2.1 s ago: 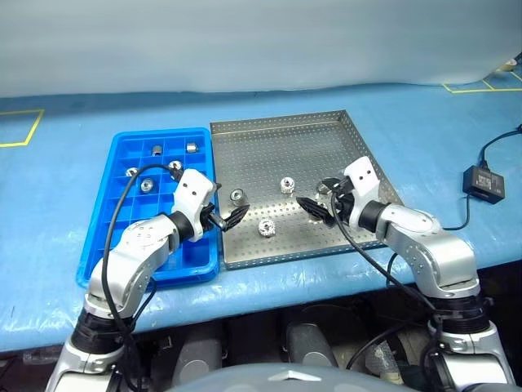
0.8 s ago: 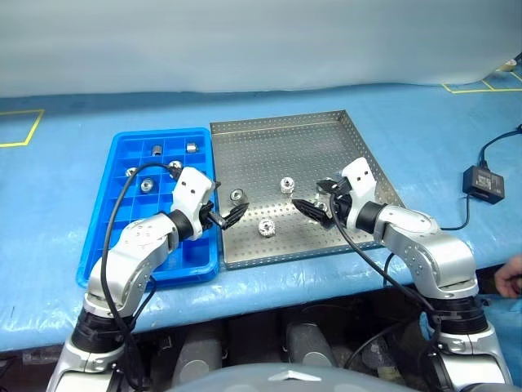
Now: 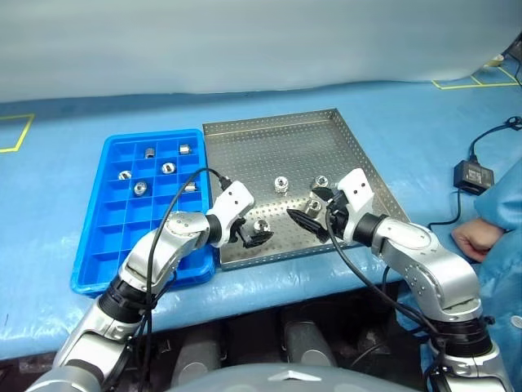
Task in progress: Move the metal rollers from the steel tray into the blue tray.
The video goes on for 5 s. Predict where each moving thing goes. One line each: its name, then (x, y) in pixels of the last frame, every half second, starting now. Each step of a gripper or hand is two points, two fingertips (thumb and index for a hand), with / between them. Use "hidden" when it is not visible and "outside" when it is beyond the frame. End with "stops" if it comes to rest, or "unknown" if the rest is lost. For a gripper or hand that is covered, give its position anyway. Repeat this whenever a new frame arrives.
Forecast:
shiny metal roller: (261, 228) (242, 213) (219, 195) (182, 185) (158, 193) (134, 201) (120, 208) (116, 211) stops
dark metal roller: hidden hidden (234, 198) (241, 197) (243, 197) (245, 197) (237, 197) stops
shiny metal roller: (281, 185) (281, 185) (282, 185) (291, 186) (293, 186) (294, 187) (287, 186) (283, 186) stops
round-faced metal roller: (140, 189) (140, 188) (141, 187) hidden hidden (157, 180) (147, 184) (143, 187) (140, 188) hidden (140, 188)
left gripper: (273, 234)/(252, 216) (253, 219)/(233, 205) (230, 200)/(210, 190) (209, 185)/(186, 177) (224, 180)/(197, 169) (240, 174)/(208, 160) (250, 193)/(228, 180) (242, 195)/(230, 185) (238, 194)/(231, 186) (240, 185)/(228, 176) (241, 200)/(229, 189)
right gripper: (286, 210)/(312, 189) (278, 213)/(300, 190) (267, 217)/(286, 191) (260, 214)/(278, 189) (263, 211)/(282, 186) (265, 208)/(286, 184) (269, 212)/(291, 189) (268, 211)/(292, 190) (267, 210)/(291, 190) (263, 210)/(288, 188) (259, 213)/(283, 190)
human hand: (481, 260)/(468, 253) (482, 261)/(469, 255) (484, 263)/(471, 256) (496, 274)/(482, 268) (499, 278)/(484, 271) (502, 281)/(487, 275) (490, 272)/(477, 265) (480, 266)/(468, 259) (474, 263)/(464, 255) stops

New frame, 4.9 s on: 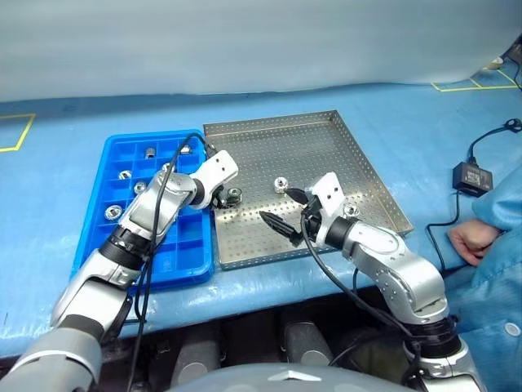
shiny metal roller: (113, 212) (113, 212) (107, 219) (108, 218) hidden hidden hidden hidden hidden (158, 190) (167, 187)
dark metal roller: (234, 196) (232, 196) (224, 197) (225, 196) (224, 194) (221, 191) (223, 181) (225, 171) (204, 175) (149, 220) (153, 231)
shiny metal roller: (281, 185) (280, 185) (274, 186) (275, 186) (275, 186) (274, 185) (273, 185) (273, 185) (285, 188) (319, 195) (329, 198)
grey metal roller: hidden hidden hidden hidden hidden (312, 184) hidden hidden (325, 188) (359, 201) (370, 207)
round-faced metal roller: (140, 188) (140, 188) (134, 194) (135, 194) hidden hidden hidden hidden hidden (185, 173) (198, 172)
left gripper: (241, 201)/(228, 189) (241, 198)/(235, 189) (232, 198)/(228, 189) (232, 198)/(228, 188) (227, 194)/(223, 186) (225, 191)/(223, 184) (228, 182)/(222, 174) (231, 173)/(221, 164) (212, 176)/(197, 171) (155, 217)/(135, 218) (156, 216)/(130, 220)
right gripper: (259, 212)/(284, 190) (255, 213)/(281, 191) (256, 208)/(282, 187) (251, 208)/(278, 185) (241, 209)/(267, 185) (233, 210)/(259, 186) (236, 216)/(260, 191) (239, 223)/(260, 195) (240, 229)/(259, 199) (229, 229)/(247, 199) (223, 226)/(240, 195)
human hand: (477, 264)/(465, 256) (475, 262)/(464, 255) (468, 257)/(456, 249) (469, 258)/(458, 251) (471, 259)/(459, 251) (468, 257)/(457, 250) (467, 256)/(456, 249) (466, 255)/(455, 248) (482, 271)/(470, 263) (470, 287)/(461, 278) (241, 152)/(238, 147)

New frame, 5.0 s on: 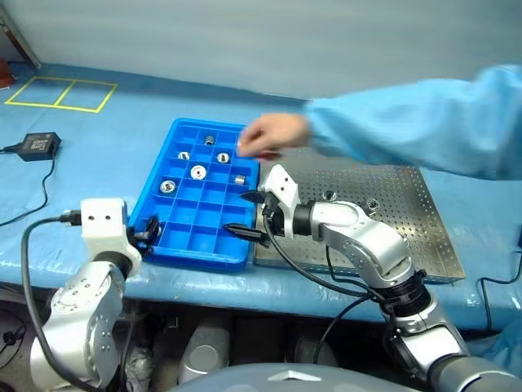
shiny metal roller: (167, 187) (153, 189) (243, 175) (279, 209) (279, 210) hidden hidden (325, 225) hidden (294, 218) (295, 216)
dark metal roller: (153, 231) hidden (116, 255) (114, 256) (116, 255) hidden (145, 235) (160, 225) (154, 227) hidden hidden
shiny metal roller: (329, 198) hidden (294, 187) (291, 187) (293, 180) (227, 180) (186, 194) hidden (168, 212) (167, 219) hidden
shiny metal roller: hidden hidden hidden hidden hidden hidden (350, 229) (366, 240) (361, 237) hidden hidden
grey metal roller: (370, 207) (356, 199) hidden (331, 189) (332, 189) (341, 194) (363, 204) (382, 216) (376, 213) (356, 203) hidden
round-faced metal roller: (198, 172) hidden (160, 183) (158, 184) (159, 184) (169, 180) (190, 174) hidden (201, 170) (184, 174) (180, 175)
left gripper: (156, 216)/(130, 220) (233, 195)/(210, 185) (256, 194)/(236, 181) (254, 195)/(234, 183) (246, 197)/(225, 185) (208, 205)/(183, 196) (164, 222)/(135, 218) (165, 220)/(135, 217) (176, 210)/(150, 207) (183, 215)/(155, 211) (199, 178)/(174, 173)
right gripper: (223, 226)/(240, 195) (260, 191)/(282, 177) (285, 190)/(305, 181) (278, 185)/(302, 179) (284, 182)/(302, 176) (215, 187)/(235, 174) (173, 203)/(195, 186) (166, 207)/(181, 187) (186, 191)/(201, 170) (202, 175)/(219, 155) (222, 177)/(241, 158)
human hand: (241, 152)/(238, 147) (153, 191)/(145, 186) (246, 169)/(239, 167) (374, 150)/(382, 157) (463, 253)/(465, 259) (492, 287)/(494, 293) (513, 313)/(515, 319) outside (520, 340)/(517, 333) (504, 314)/(507, 319) (500, 307)/(504, 315)

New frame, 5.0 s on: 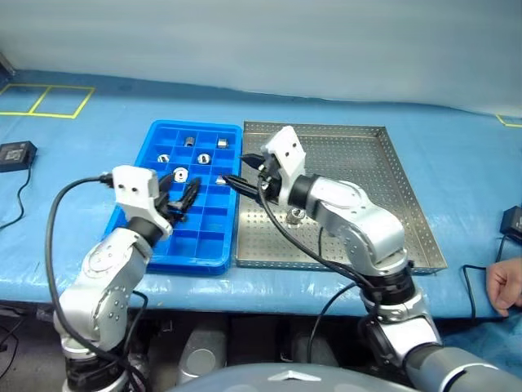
shiny metal roller: (295, 216) (281, 212) (272, 212) (268, 210) (266, 207) (222, 188) (154, 176) (134, 191) (130, 198) (123, 204) (120, 205)
dark metal roller: hidden hidden (105, 256) (101, 260) (101, 260) (99, 261) hidden (120, 245) (115, 249) (109, 254) (107, 256)
shiny metal roller: hidden hidden (135, 234) (130, 236) (130, 236) (134, 235) (145, 228) (151, 225) hidden (138, 232) (137, 233)
shiny metal roller: hidden hidden hidden hidden hidden hidden hidden (328, 218) hidden (316, 215) hidden
grey metal roller: hidden (334, 192) hidden hidden hidden hidden (332, 193) (338, 195) hidden hidden (322, 187)
round-faced metal roller: (180, 175) (160, 180) (150, 185) (145, 186) (144, 187) (148, 185) (161, 180) (165, 179) (160, 181) (153, 184) (150, 185)
left gripper: (199, 178)/(174, 173) (258, 195)/(241, 180) (270, 205)/(258, 190) (275, 212)/(263, 198) (273, 212)/(264, 201) (232, 192)/(217, 184) (165, 179)/(144, 174) (172, 190)/(152, 184) (238, 194)/(215, 179) (271, 201)/(248, 181) (265, 202)/(242, 183)
right gripper: (222, 177)/(241, 158) (266, 215)/(283, 197) (272, 220)/(290, 202) (272, 220)/(290, 203) (271, 217)/(289, 201) (259, 221)/(276, 203) (240, 227)/(254, 206) (249, 219)/(264, 199) (279, 196)/(296, 179) (299, 195)/(321, 187) (299, 207)/(320, 201)
human hand: (500, 307)/(504, 315) (481, 283)/(485, 291) (471, 270)/(475, 278) (466, 265)/(471, 273) (465, 263)/(470, 271) (468, 266)/(472, 274) (479, 279)/(483, 287) (483, 285)/(487, 293) (478, 280)/(482, 288) (471, 272)/(475, 280) (467, 270)/(472, 278)

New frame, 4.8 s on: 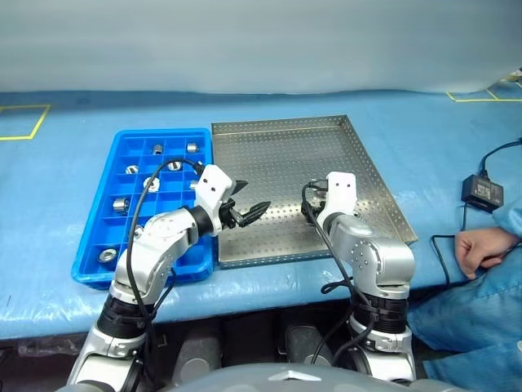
shiny metal roller: (121, 205) (119, 206) (129, 200) (145, 193) (144, 194) (134, 199) (124, 203) (116, 208) (115, 208) (123, 203) (125, 203)
shiny metal roller: (137, 233) hidden hidden (162, 220) (156, 222) (147, 227) (138, 232) (132, 236) (131, 237) hidden (140, 230)
shiny metal roller: hidden (305, 206) (251, 188) (203, 182) (190, 189) (181, 195) (172, 200) (212, 199) (245, 212) (254, 209) (254, 209)
grey metal roller: (322, 187) hidden (337, 194) (346, 197) hidden hidden hidden hidden hidden (329, 188) (329, 187)
round-faced metal roller: (151, 185) (149, 185) (159, 181) (174, 176) (174, 176) (163, 180) (153, 183) (147, 186) (146, 186) (153, 183) (156, 182)
left gripper: (271, 202)/(248, 182) (257, 202)/(233, 184) (216, 208)/(186, 194) (189, 217)/(155, 209) (205, 216)/(173, 206) (234, 207)/(206, 194) (264, 199)/(240, 181) (271, 206)/(247, 187) (262, 207)/(237, 189) (221, 201)/(193, 188) (222, 207)/(193, 194)
right gripper: (303, 207)/(323, 202) (293, 205)/(314, 200) (236, 190)/(257, 180) (190, 185)/(211, 173) (204, 190)/(222, 177) (240, 191)/(254, 178) (275, 192)/(286, 179) (292, 190)/(305, 176) (293, 187)/(308, 177) (236, 199)/(257, 189) (243, 216)/(260, 201)
human hand: (468, 270)/(472, 278) (466, 269)/(471, 277) (476, 279)/(481, 287) (491, 297)/(497, 305) (427, 282)/(429, 288) (309, 246)/(307, 248) (192, 211)/(184, 209) (213, 194)/(204, 192) (308, 125)/(306, 119) (475, 276)/(473, 266) (468, 281)/(471, 271)

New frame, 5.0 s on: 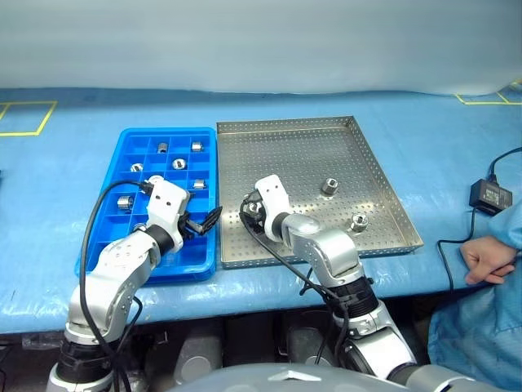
shiny metal roller: (125, 203) (134, 198) (146, 192) (157, 188) (149, 188) (122, 204) (123, 203) (124, 203) hidden hidden (141, 195)
dark metal roller: hidden (121, 245) hidden hidden (133, 237) (107, 255) (108, 254) (109, 254) hidden hidden hidden
shiny metal roller: (140, 230) hidden hidden (168, 217) hidden (136, 233) (139, 232) (139, 232) hidden hidden (154, 224)
shiny metal roller: (254, 209) (219, 183) (199, 183) (198, 192) (197, 194) (170, 203) (172, 203) (172, 203) (175, 203) (184, 199) (190, 197)
grey metal roller: (329, 187) (336, 190) (350, 195) (360, 199) (352, 195) hidden hidden hidden (228, 175) (219, 196) (209, 216)
round-faced metal roller: (156, 182) (164, 179) (177, 175) (187, 172) (180, 174) (152, 184) (153, 184) (154, 184) (157, 183) (167, 179) (170, 177)
left gripper: (222, 207)/(193, 194) (202, 217)/(170, 208) (189, 223)/(155, 216) (192, 218)/(158, 212) (231, 198)/(201, 187) (259, 198)/(233, 182) (254, 206)/(228, 191) (250, 203)/(223, 190) (191, 209)/(158, 199) (179, 211)/(147, 203) (203, 205)/(172, 196)
right gripper: (243, 216)/(260, 201) (208, 191)/(227, 176) (189, 190)/(208, 176) (194, 188)/(213, 174) (270, 167)/(291, 161) (301, 171)/(338, 176) (312, 180)/(344, 188) (315, 181)/(337, 188) (210, 176)/(232, 165) (199, 194)/(223, 184) (236, 190)/(258, 178)
human hand: (468, 281)/(471, 271) (476, 291)/(481, 282) (488, 307)/(493, 296) (497, 320)/(503, 308) (491, 311)/(498, 301) (465, 280)/(468, 269) (466, 282)/(468, 271) (465, 283)/(467, 272) (470, 288)/(473, 278) (473, 266)/(469, 247) (368, 176)/(362, 164)

